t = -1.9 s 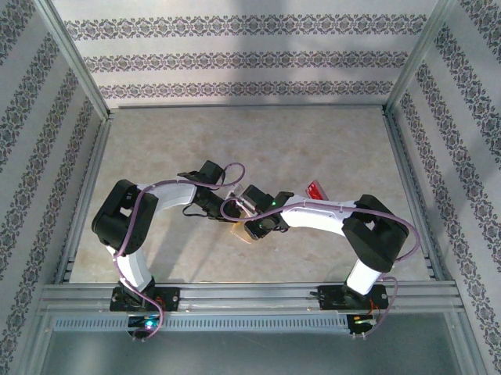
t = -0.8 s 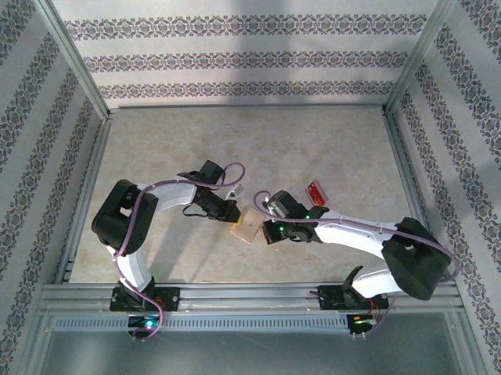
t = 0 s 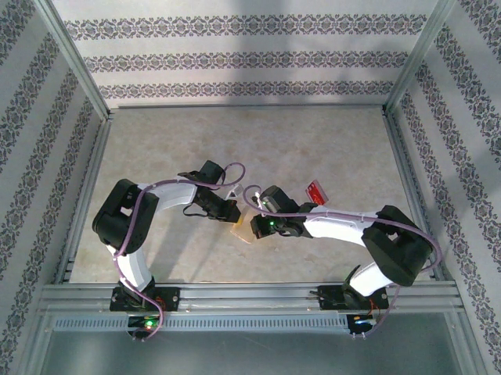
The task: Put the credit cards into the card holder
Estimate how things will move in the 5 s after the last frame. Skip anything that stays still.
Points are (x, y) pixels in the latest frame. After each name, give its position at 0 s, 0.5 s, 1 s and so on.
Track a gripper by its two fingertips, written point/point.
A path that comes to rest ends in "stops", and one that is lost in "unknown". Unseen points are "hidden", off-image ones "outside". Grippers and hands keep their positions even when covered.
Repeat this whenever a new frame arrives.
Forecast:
robot's right gripper: (253, 227)/(253, 227) (253, 227)/(253, 227) (255, 226)/(255, 226) (260, 225)/(260, 225) (255, 227)/(255, 227) (255, 223)/(255, 223) (255, 226)/(259, 225) (260, 232)/(263, 231) (256, 229)/(258, 229) stops

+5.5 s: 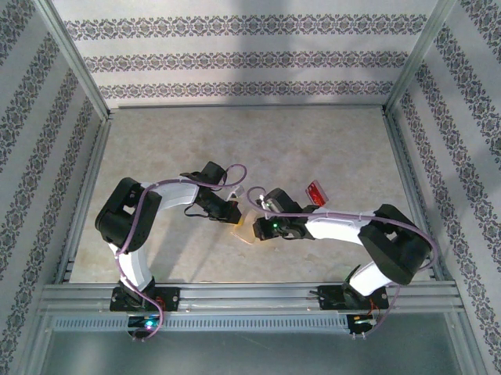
robot's right gripper: (255, 231)/(256, 231) (257, 227)/(260, 226) (252, 225)/(256, 224) (250, 225)/(253, 225) (252, 227)/(257, 226) (251, 225)/(256, 224) (250, 223)/(258, 221) (249, 222)/(258, 220) (254, 217)/(260, 216) (261, 216)/(267, 215) (261, 225)/(265, 225)

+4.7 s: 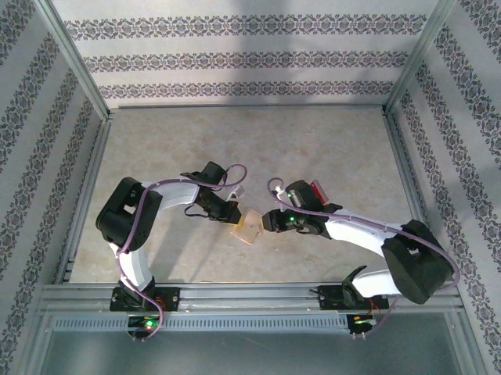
robot's right gripper: (262, 223)/(268, 222) (256, 225)/(261, 224) (251, 225)/(255, 225) (252, 224)/(257, 223) (255, 229)/(260, 227) (258, 227)/(263, 226) (260, 232)/(265, 231) (254, 229)/(259, 228) stops

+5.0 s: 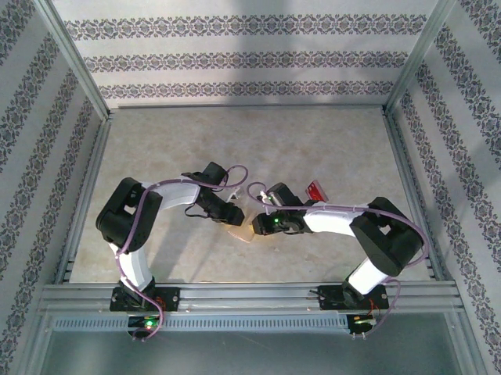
beige card holder: (245, 224) (243, 223) (243, 223) (243, 223) (240, 222) (240, 222) (239, 221) (239, 221) (238, 221) stops
robot's left gripper: (235, 224)/(242, 226) (240, 214)/(240, 214) (242, 222)/(242, 222) (243, 222)/(243, 222) (244, 222)/(244, 222) (244, 222)/(244, 222) (245, 217)/(245, 217) (246, 219)/(246, 219) (244, 219)/(244, 219) (242, 218)/(242, 218) (239, 217)/(239, 217)
robot's right gripper: (255, 228)/(259, 227) (254, 227)/(258, 226) (254, 227)/(258, 226) (253, 227)/(258, 226) (250, 225)/(255, 225) (250, 225)/(255, 225) (248, 224)/(253, 223) (249, 224)/(253, 223) (248, 221)/(253, 220) (248, 222)/(253, 221) (243, 221)/(247, 220)

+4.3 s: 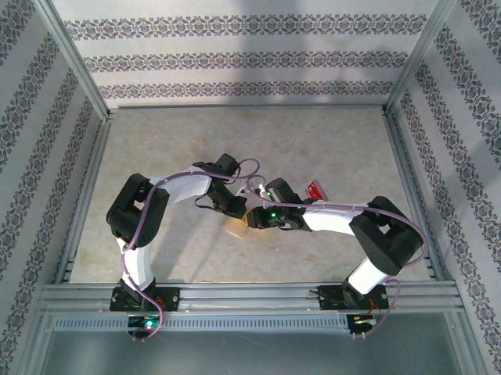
beige card holder: (238, 220) (236, 220) (233, 220) (231, 220) (229, 220) (229, 219) (226, 217) (224, 216) stops
robot's left gripper: (243, 218)/(243, 218) (241, 218)/(241, 218) (238, 216)/(238, 216) (232, 216)/(233, 216) (228, 217)/(233, 219) (228, 217)/(230, 218) (226, 216)/(229, 217) (224, 212)/(227, 213) (219, 210)/(219, 210) stops
robot's right gripper: (247, 221)/(253, 220) (246, 221)/(250, 221) (242, 221)/(246, 221) (240, 221)/(244, 221) (239, 221)/(242, 221) (238, 221)/(241, 220) (235, 219)/(238, 219) (232, 218)/(235, 217) (231, 217)/(234, 217) (229, 215)/(232, 215) (225, 213)/(228, 213)

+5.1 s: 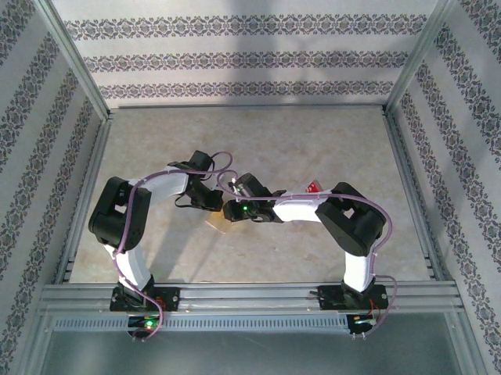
beige card holder: (222, 216) (222, 216) (222, 216) (223, 217) (224, 218) (225, 218) (225, 218) (225, 218) (225, 219) (228, 219) (231, 219)
robot's left gripper: (220, 211)/(220, 211) (220, 211)/(220, 211) (220, 211)/(220, 211) (220, 211)/(221, 211) (220, 207)/(223, 207) (223, 208)/(230, 211) (221, 216)/(228, 219) (206, 208)/(216, 210) (212, 217)/(221, 218) (222, 220)/(230, 221) (228, 218)/(229, 218)
robot's right gripper: (225, 213)/(228, 213) (227, 218)/(230, 217) (227, 216)/(230, 216) (235, 215)/(241, 212) (241, 217)/(247, 215) (251, 224)/(255, 224) (240, 225)/(245, 226) (235, 228)/(244, 230) (230, 224)/(241, 227) (237, 225)/(241, 226) (236, 225)/(244, 227)

